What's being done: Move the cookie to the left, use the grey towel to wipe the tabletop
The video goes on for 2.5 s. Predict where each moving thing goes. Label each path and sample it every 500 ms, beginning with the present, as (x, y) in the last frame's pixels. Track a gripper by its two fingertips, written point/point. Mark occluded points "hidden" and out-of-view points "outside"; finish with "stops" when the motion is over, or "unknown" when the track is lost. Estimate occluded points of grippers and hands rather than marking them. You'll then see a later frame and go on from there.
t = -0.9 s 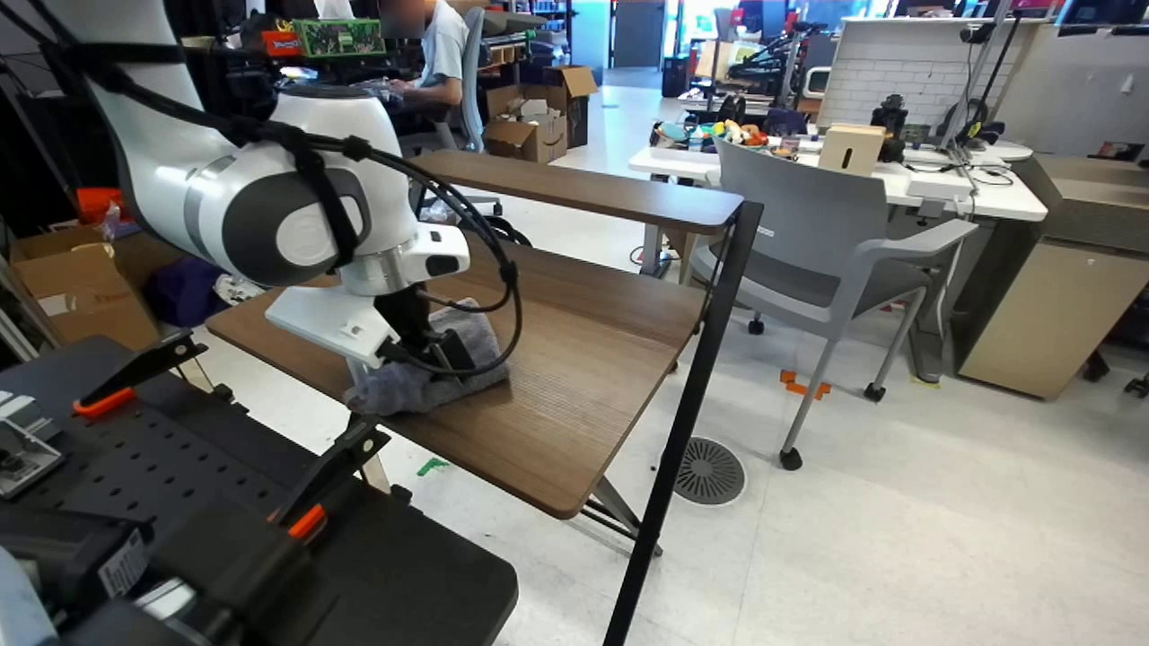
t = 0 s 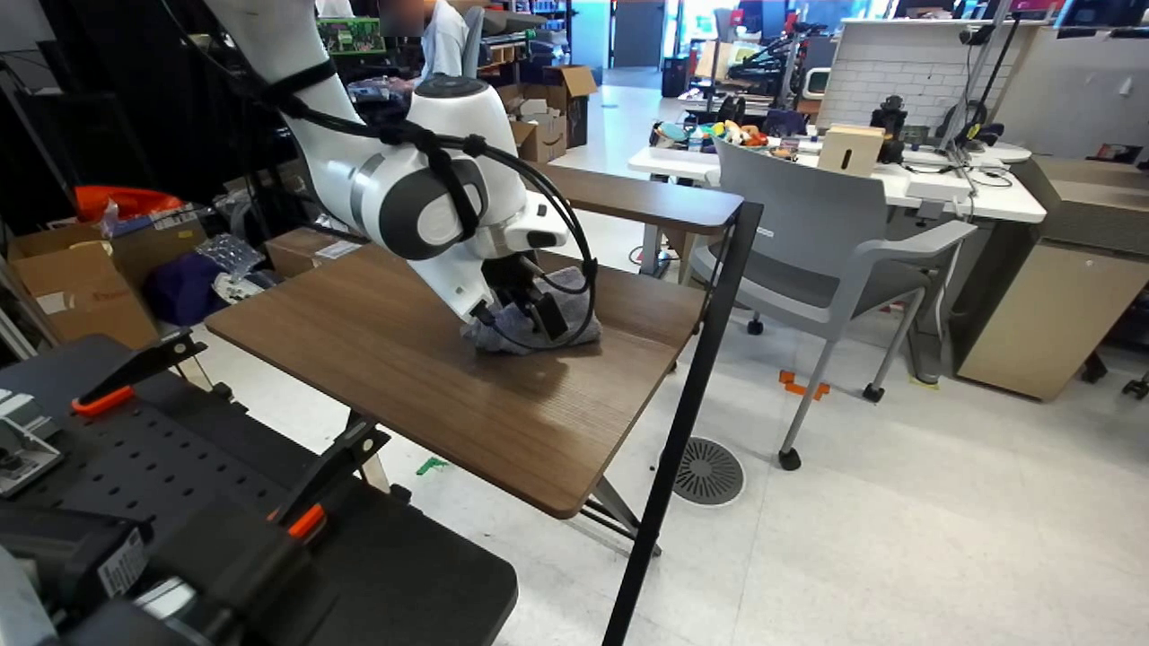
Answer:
grey towel: (531, 314) (441, 325) (358, 330) (350, 309) (435, 310) (539, 319)
gripper: (541, 341)/(506, 312) (492, 365)/(443, 345) (375, 352)/(318, 337) (362, 317)/(312, 300) (449, 323)/(408, 299) (580, 358)/(547, 320)

